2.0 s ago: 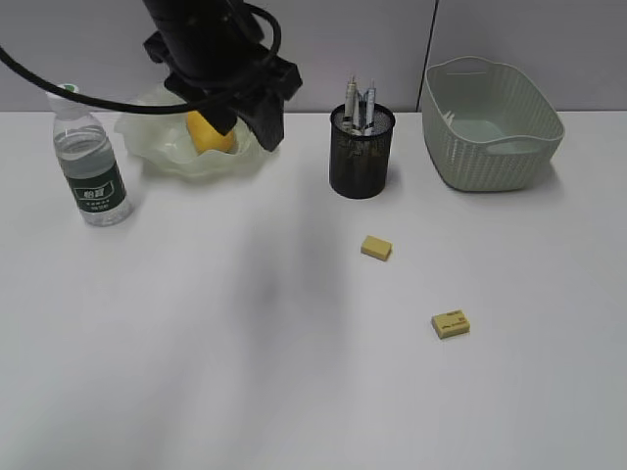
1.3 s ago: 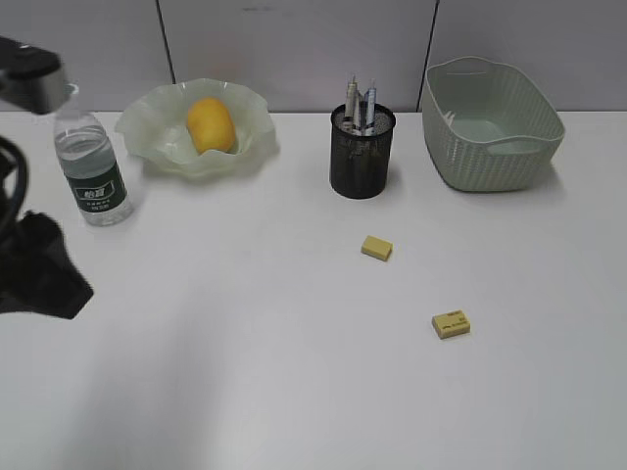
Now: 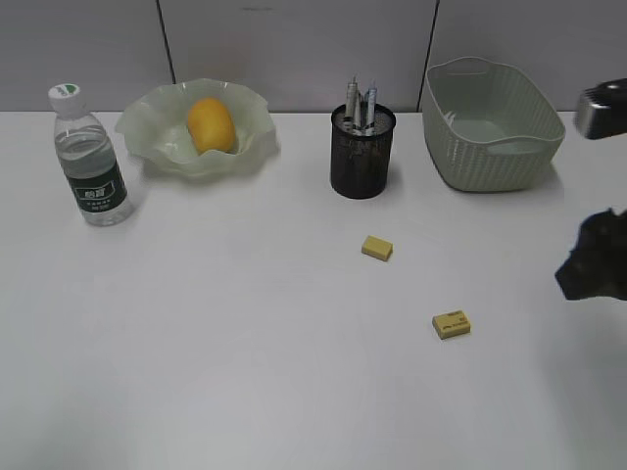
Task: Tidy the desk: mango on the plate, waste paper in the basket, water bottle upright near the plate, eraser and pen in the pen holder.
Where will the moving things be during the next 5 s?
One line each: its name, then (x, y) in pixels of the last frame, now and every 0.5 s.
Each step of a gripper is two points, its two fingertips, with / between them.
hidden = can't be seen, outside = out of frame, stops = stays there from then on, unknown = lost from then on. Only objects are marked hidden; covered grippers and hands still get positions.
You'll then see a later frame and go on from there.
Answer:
yellow eraser with printed text: (451, 324) (451, 324) (451, 324) (451, 324) (454, 324) (458, 318) (400, 104) hidden hidden hidden hidden
robot's right gripper: (577, 284)/outside (474, 309)/(522, 302) (444, 316)/(493, 301) (434, 332)/(486, 316) (428, 329)/(469, 317) (442, 322)/(469, 314) (384, 111)/(411, 105) (356, 79)/(381, 75) (343, 101)/(387, 92) (381, 8)/outside (425, 132)/(466, 119)

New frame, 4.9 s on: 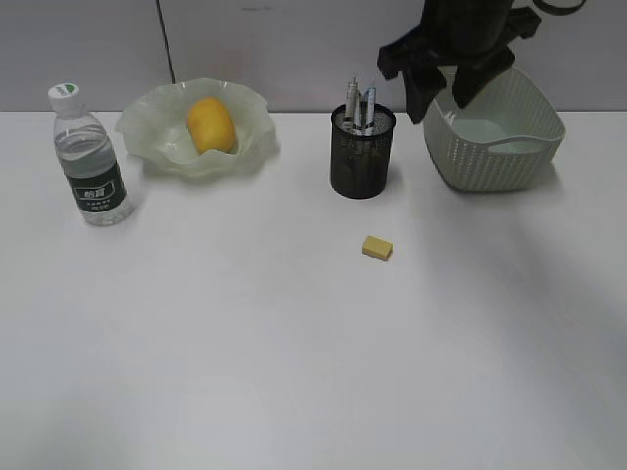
robot's left gripper: outside outside outside (1, 204)/(45, 229) (191, 128)/(232, 144) (329, 155)/(367, 172) (359, 206)/(394, 221) (357, 228)/(401, 247) (360, 235)/(403, 252) (361, 241)/(394, 253) (359, 244)/(381, 253)
robot's right gripper: (415, 114)/(457, 101) (518, 228)/(567, 210) outside outside outside stops

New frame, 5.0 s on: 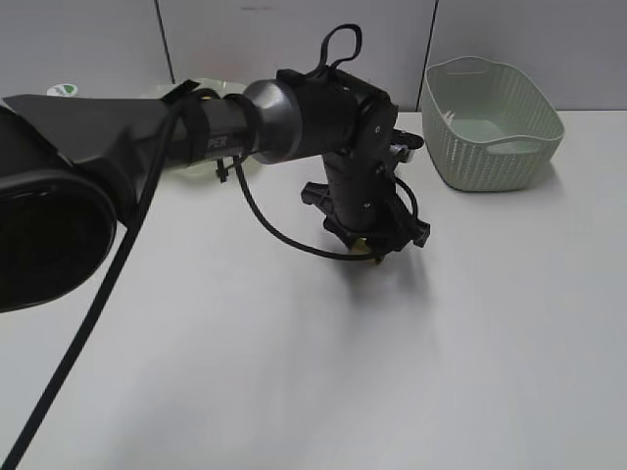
plain yellow eraser: (364, 250) (355, 162) hidden hidden hidden hidden hidden hidden hidden hidden hidden
robot's left gripper: (359, 244)/(381, 253) (346, 149)/(371, 158) (358, 64)/(383, 69) (353, 92)/(388, 97) (330, 59)/(377, 64) (263, 60)/(306, 76) (139, 96)/(184, 116) outside outside stops

